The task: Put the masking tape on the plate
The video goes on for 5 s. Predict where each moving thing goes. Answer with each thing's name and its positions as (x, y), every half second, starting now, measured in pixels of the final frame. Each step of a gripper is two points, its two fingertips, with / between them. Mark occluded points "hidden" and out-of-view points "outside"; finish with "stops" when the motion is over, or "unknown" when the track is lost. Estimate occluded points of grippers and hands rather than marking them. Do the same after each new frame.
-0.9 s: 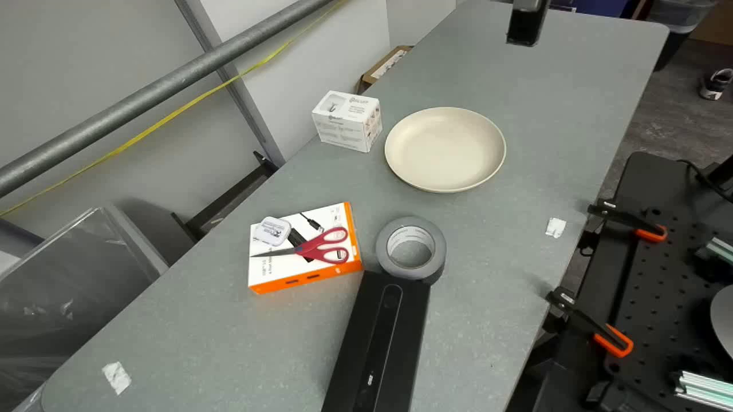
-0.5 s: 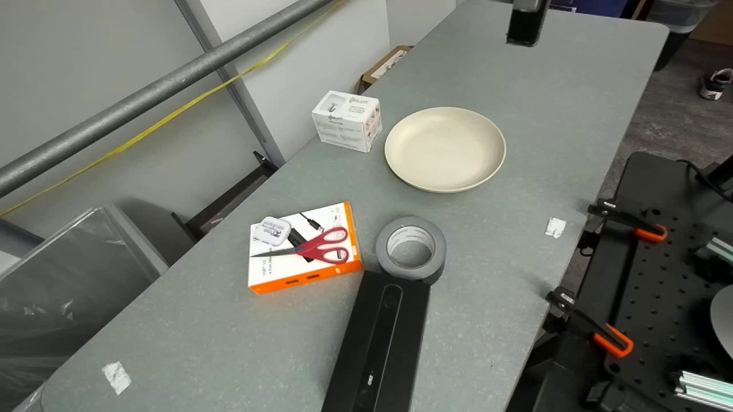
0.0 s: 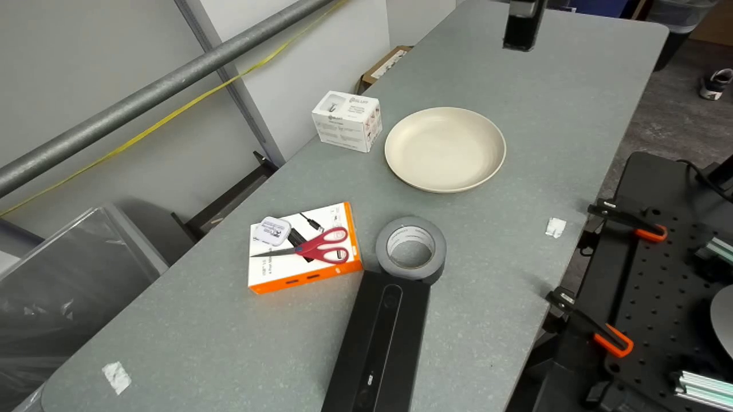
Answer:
gray tape roll: (411, 251) (411, 251) (411, 251) (411, 251) (411, 251) (411, 251) (412, 223) (414, 170) (431, 136) (435, 144) (435, 145)
robot gripper: (518, 48)/(541, 7) (460, 140)/(492, 95) (447, 163)/(479, 118) (425, 205)/(456, 162) (411, 240)/(437, 202) (416, 246)/(431, 225) (422, 221)/(432, 209) (428, 167)/(440, 158) (446, 134)/(458, 127) (449, 142)/(463, 137) (437, 141)/(468, 135)

